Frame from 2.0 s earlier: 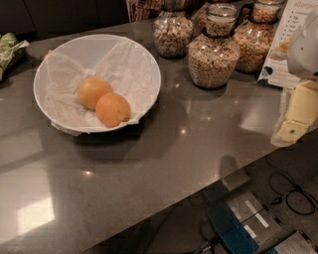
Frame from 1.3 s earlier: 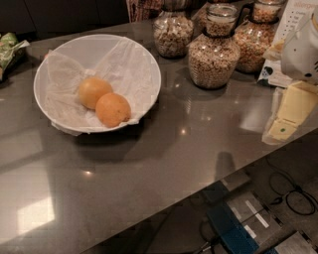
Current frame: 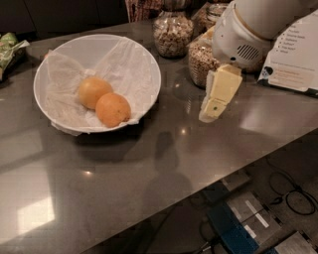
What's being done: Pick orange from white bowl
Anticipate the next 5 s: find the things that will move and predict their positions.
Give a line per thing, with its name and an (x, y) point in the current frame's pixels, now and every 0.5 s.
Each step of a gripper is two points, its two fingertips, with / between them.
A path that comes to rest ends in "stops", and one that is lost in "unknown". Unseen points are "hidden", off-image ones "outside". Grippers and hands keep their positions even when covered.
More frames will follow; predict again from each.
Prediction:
robot gripper: (205, 119)/(200, 41) (183, 115)/(194, 47) (161, 106)/(187, 46) (157, 108)/(181, 47) (142, 113)/(165, 55) (118, 115)/(139, 58) (109, 116)/(130, 60) (104, 121)/(126, 67) (102, 123)/(124, 69) (100, 125)/(124, 74) (95, 125)/(120, 78)

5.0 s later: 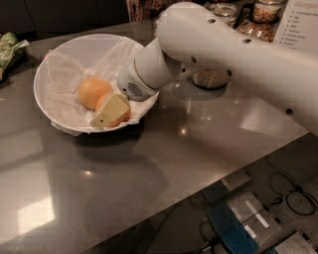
robot gripper: (95, 125)/(120, 78) (95, 125)/(120, 78) (95, 123)/(120, 76) (95, 125)/(120, 79) (95, 126)/(118, 82) (96, 128)/(118, 85) (97, 128)/(119, 87) (98, 128)/(118, 89) (100, 127)/(118, 91) (102, 125)/(118, 92) (105, 122)/(121, 90)

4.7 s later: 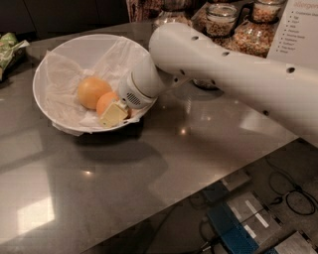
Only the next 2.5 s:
deep orange fruit: (114, 109) (119, 105) (124, 101) (126, 97) (124, 95) (120, 65)
robot gripper: (102, 125)/(118, 92) (107, 121)/(123, 89) (112, 116)/(127, 85) (114, 112)/(128, 81) (111, 110)/(125, 77) (108, 82)/(119, 45)

